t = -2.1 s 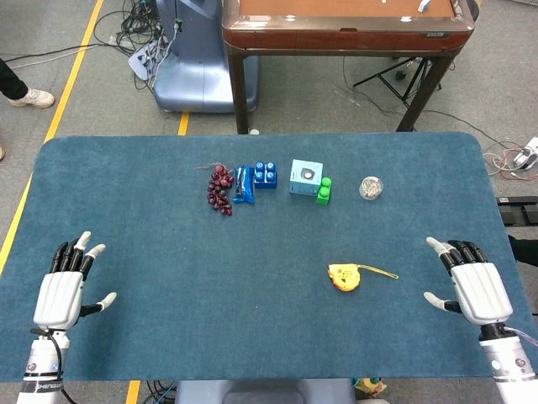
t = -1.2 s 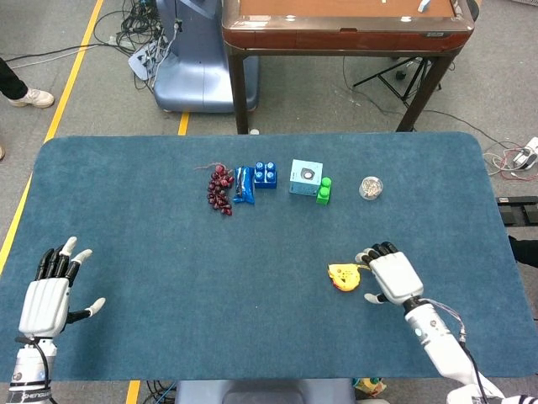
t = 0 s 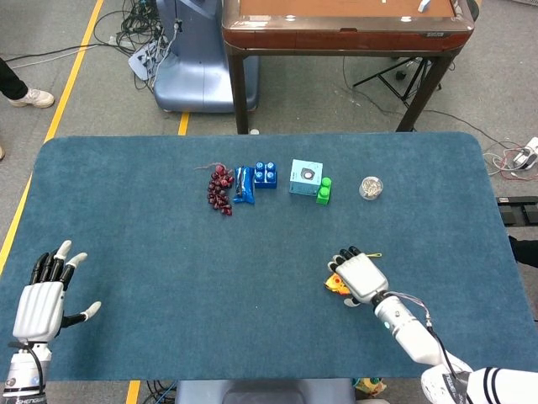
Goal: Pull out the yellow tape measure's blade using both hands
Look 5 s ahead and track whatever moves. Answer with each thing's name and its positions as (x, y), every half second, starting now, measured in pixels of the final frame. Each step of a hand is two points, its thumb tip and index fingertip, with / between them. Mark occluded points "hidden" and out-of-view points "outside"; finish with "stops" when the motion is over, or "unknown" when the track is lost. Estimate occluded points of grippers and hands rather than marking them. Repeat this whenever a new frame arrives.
yellow tape measure: (341, 281) (341, 281) (335, 280) (327, 279) (349, 273) (370, 275) (382, 280) (388, 279) (381, 276) (369, 269) (359, 265)
left robot hand: (100, 303)/(86, 254) (99, 303)/(84, 255) (99, 302)/(85, 254) (100, 302)/(84, 253) (102, 303)/(88, 254) (105, 304)/(92, 255) (109, 305)/(97, 256) (111, 307)/(100, 258) (110, 308)/(98, 259) (107, 307)/(95, 259) (107, 306)/(93, 257)
right robot hand: (346, 301)/(330, 265) (343, 297)/(327, 265) (337, 295)/(323, 266) (328, 293)/(318, 264) (356, 286)/(351, 257) (375, 288)/(371, 260) (394, 294)/(388, 253) (412, 290)/(404, 238) (405, 285)/(395, 234) (375, 283)/(365, 233) (347, 275)/(335, 225)

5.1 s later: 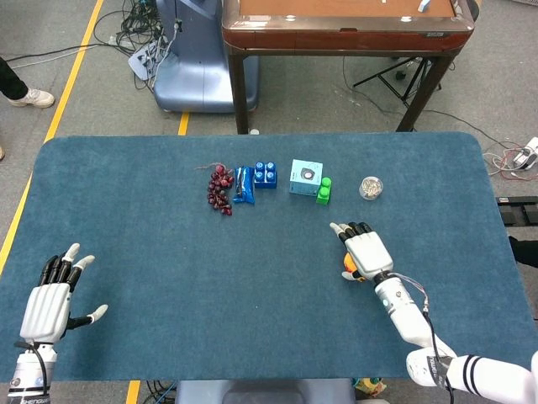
yellow tape measure: (358, 265) (358, 264) (354, 263) (349, 261) (348, 260) (346, 259) (340, 260) (320, 258) (282, 251) (248, 253) (236, 251)
left robot hand: (107, 306)/(93, 257) (108, 308)/(94, 258) (106, 308)/(93, 258) (106, 308)/(93, 259) (108, 309)/(95, 260) (107, 310)/(94, 260) (109, 307)/(97, 258) (127, 295)/(118, 243) (169, 274)/(164, 216) (198, 263)/(187, 206) (208, 263)/(196, 207)
right robot hand: (343, 274)/(331, 224) (380, 274)/(368, 223) (358, 275)/(345, 225) (349, 273)/(339, 231) (353, 272)/(345, 240) (349, 272)/(339, 241) (342, 273)/(334, 242) (321, 271)/(315, 240) (284, 266)/(277, 233) (250, 268)/(244, 234) (237, 266)/(233, 232)

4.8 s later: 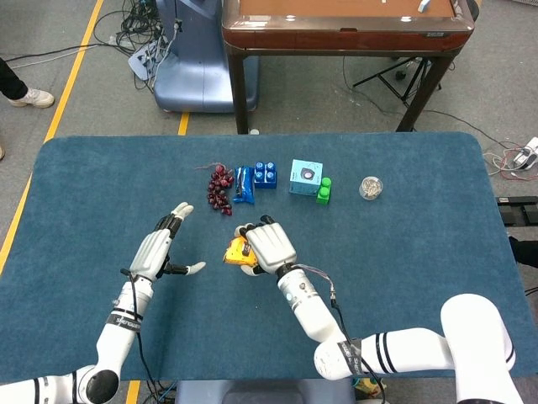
yellow tape measure: (240, 252) (231, 251) (227, 251) (227, 252) (227, 251) (229, 251) (230, 248) (231, 246) (233, 245) (238, 247) (255, 253)
left robot hand: (204, 263)/(192, 207) (213, 263)/(200, 207) (216, 262)/(203, 207) (216, 261)/(201, 206) (212, 259)/(198, 204) (203, 247)/(192, 202) (201, 244)/(197, 223) (199, 244)/(197, 240) (195, 242)/(193, 238) (185, 238)/(183, 235) (165, 235)/(163, 231)
right robot hand: (241, 267)/(236, 232) (233, 265)/(229, 232) (228, 266)/(224, 232) (227, 267)/(224, 232) (228, 266)/(224, 231) (230, 265)/(226, 231) (230, 264)/(227, 230) (232, 261)/(229, 227) (233, 259)/(231, 227) (238, 261)/(235, 229) (255, 268)/(251, 235)

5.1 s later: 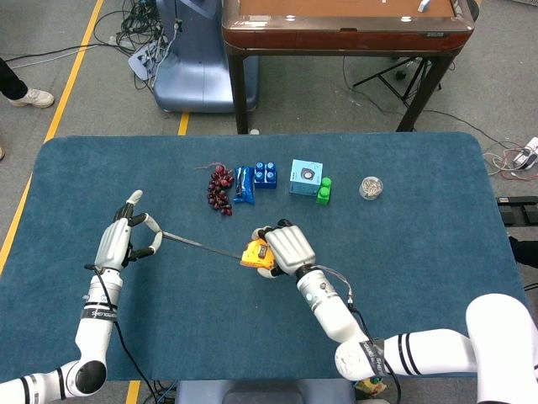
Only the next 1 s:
yellow tape measure: (258, 254) (288, 263) (306, 267)
left robot hand: (161, 234)/(159, 231) (144, 234)/(141, 231) (137, 236)/(134, 233)
right robot hand: (258, 269)/(254, 237) (289, 278)/(283, 244) (306, 282)/(302, 248)

